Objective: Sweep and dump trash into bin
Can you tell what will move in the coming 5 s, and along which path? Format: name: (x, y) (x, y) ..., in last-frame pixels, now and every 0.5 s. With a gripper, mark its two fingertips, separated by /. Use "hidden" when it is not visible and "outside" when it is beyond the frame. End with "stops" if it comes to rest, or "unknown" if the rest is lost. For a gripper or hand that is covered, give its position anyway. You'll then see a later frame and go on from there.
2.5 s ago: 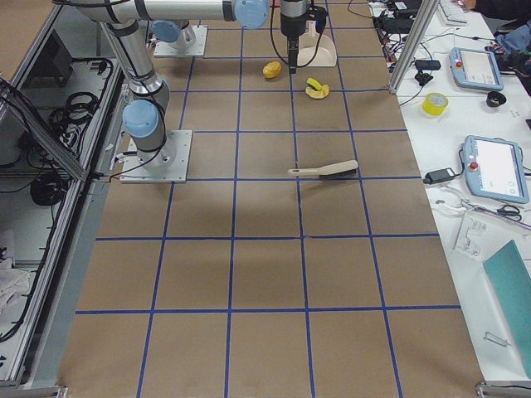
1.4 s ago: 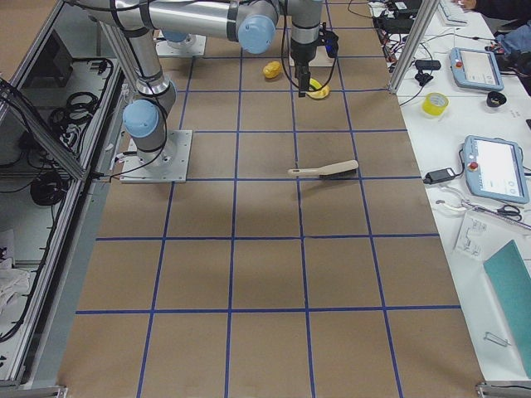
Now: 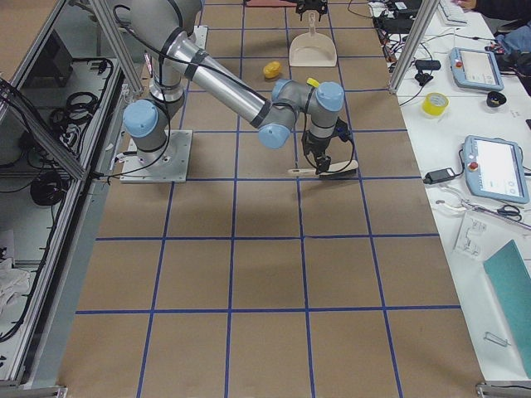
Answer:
beige hand brush: (327, 171) (327, 171) (327, 171) (326, 170) (325, 169) (325, 161) (322, 134) (318, 113) (311, 102) (307, 92) (307, 83)
yellow-green sponge: (314, 84) (314, 84) (314, 84) (314, 84) (314, 84) (314, 84) (314, 84) (314, 84) (314, 84) (315, 81) (318, 72)
curved toy croissant: hidden hidden (318, 92) (318, 92) (318, 92) (318, 92) (318, 92) (318, 92) (318, 91) (319, 88) (321, 81)
robot's right gripper: (306, 156)/(317, 174) (300, 163)/(310, 181) (300, 170)/(306, 182) (301, 171)/(306, 181) (301, 172)/(305, 179) (303, 168)/(305, 174) (303, 134)/(304, 140) (293, 103)/(293, 107) (284, 92)/(284, 96) (282, 88)/(282, 92) (282, 82)/(281, 86)

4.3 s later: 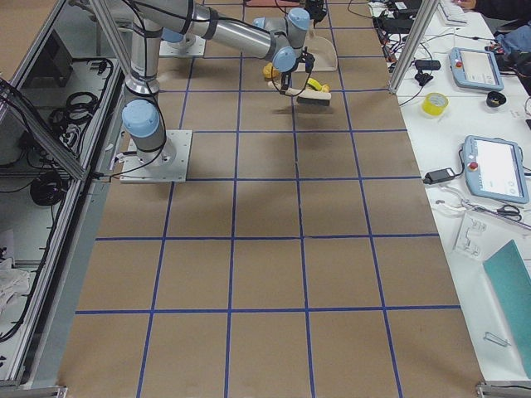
beige hand brush: (307, 95) (307, 86) (307, 77) (304, 67) (298, 57) (296, 53) (296, 57) (296, 62) (284, 66) (271, 70) (268, 69)
beige dustpan: (314, 53) (314, 53) (314, 53) (313, 53) (313, 52) (312, 52) (303, 49) (291, 46) (284, 47) (276, 48) (273, 48)
yellow-green sponge: (314, 84) (317, 75) (320, 67) (322, 60) (325, 53) (325, 51) (315, 48) (303, 44) (296, 45) (288, 46) (284, 45)
curved toy croissant: (319, 91) (321, 84) (323, 77) (324, 69) (325, 63) (325, 61) (315, 58) (302, 54) (295, 55) (287, 56) (284, 55)
robot's left gripper: (313, 29)/(307, 29) (313, 29)/(307, 29) (312, 29)/(306, 29) (313, 29)/(307, 29) (313, 29)/(307, 29) (313, 28)/(307, 28) (309, 23)/(303, 22) (293, 21)/(287, 21) (278, 21)/(272, 21) (274, 22)/(267, 22) (274, 23)/(268, 23)
robot's right gripper: (282, 90)/(282, 94) (282, 86)/(281, 90) (284, 73)/(283, 76) (283, 59)/(282, 62) (278, 47)/(276, 50) (273, 44)/(272, 47) (280, 46)/(278, 49) (273, 52)/(272, 56) (255, 60)/(254, 64) (247, 62)/(245, 66) (245, 66)/(244, 69)

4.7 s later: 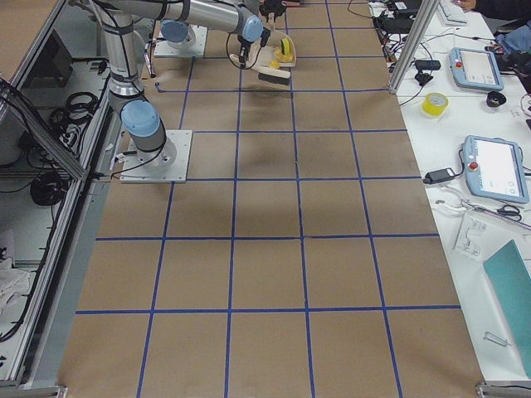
beige hand brush: (265, 72) (270, 66) (274, 60) (277, 55) (277, 55) (280, 57) (283, 59) (292, 68) (312, 94) (331, 120) (333, 137)
beige dustpan: (273, 48) (273, 48) (273, 49) (273, 49) (275, 49) (280, 48) (285, 46) (286, 37) (284, 21) (281, 4) hidden
yellow toy potato: (273, 67) (276, 60) (279, 53) (281, 48) (282, 48) (288, 50) (293, 50) (295, 48) hidden hidden hidden
yellow-green sponge: (285, 46) (283, 44) (282, 41) (281, 39) (283, 39) (287, 39) (291, 38) (292, 36) hidden hidden hidden
curved toy croissant: (284, 56) (283, 53) (283, 50) (283, 47) (284, 46) (289, 47) (293, 46) (295, 45) hidden hidden hidden
robot's left gripper: (274, 23)/(268, 22) (274, 23)/(268, 23) (274, 23)/(268, 23) (274, 23)/(268, 23) (275, 24)/(269, 24) (280, 24)/(274, 24) (283, 21)/(277, 21) (286, 18)/(280, 19) (287, 0)/(281, 1) outside outside
robot's right gripper: (245, 64)/(243, 67) (247, 68)/(246, 71) (255, 60)/(254, 63) (259, 51)/(258, 54) (258, 52)/(257, 55) (259, 54)/(258, 57) (261, 54)/(260, 57) (268, 57)/(267, 61) (287, 77)/(287, 81) (307, 116)/(307, 121) (314, 147)/(315, 152)

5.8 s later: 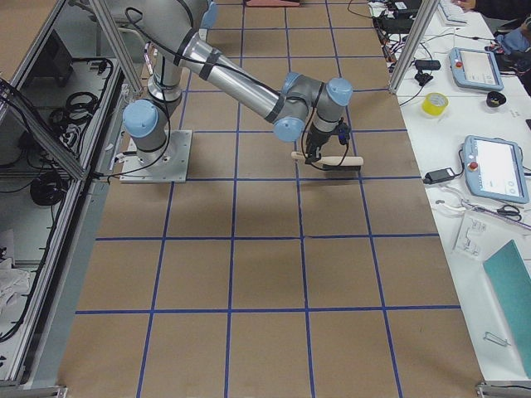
beige hand brush: (331, 162) (329, 163) (327, 164) (324, 166) (319, 169) stops
beige dustpan: hidden hidden hidden hidden hidden hidden hidden (321, 39) (320, 42) (318, 45) (317, 49)
robot's left gripper: outside outside outside outside outside outside outside (321, 13)/(315, 13) (320, 22)/(314, 22) (320, 26)/(312, 26) (327, 17)/(310, 18)
robot's right gripper: (306, 158)/(307, 164) (302, 159)/(303, 165) (301, 160)/(302, 165) (302, 151)/(305, 168) (303, 148)/(305, 166) (305, 129)/(305, 147) (315, 89)/(313, 107) (313, 69)/(309, 85) (304, 59)/(301, 76) (299, 57)/(298, 74) (298, 57)/(298, 74)

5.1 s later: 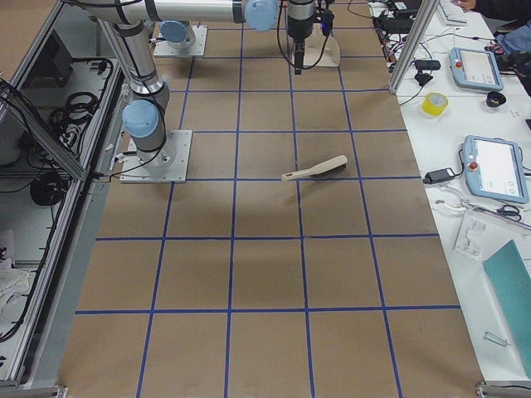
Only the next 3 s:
robot's left gripper: (326, 14)/(308, 17) outside/(300, 8) outside outside stops

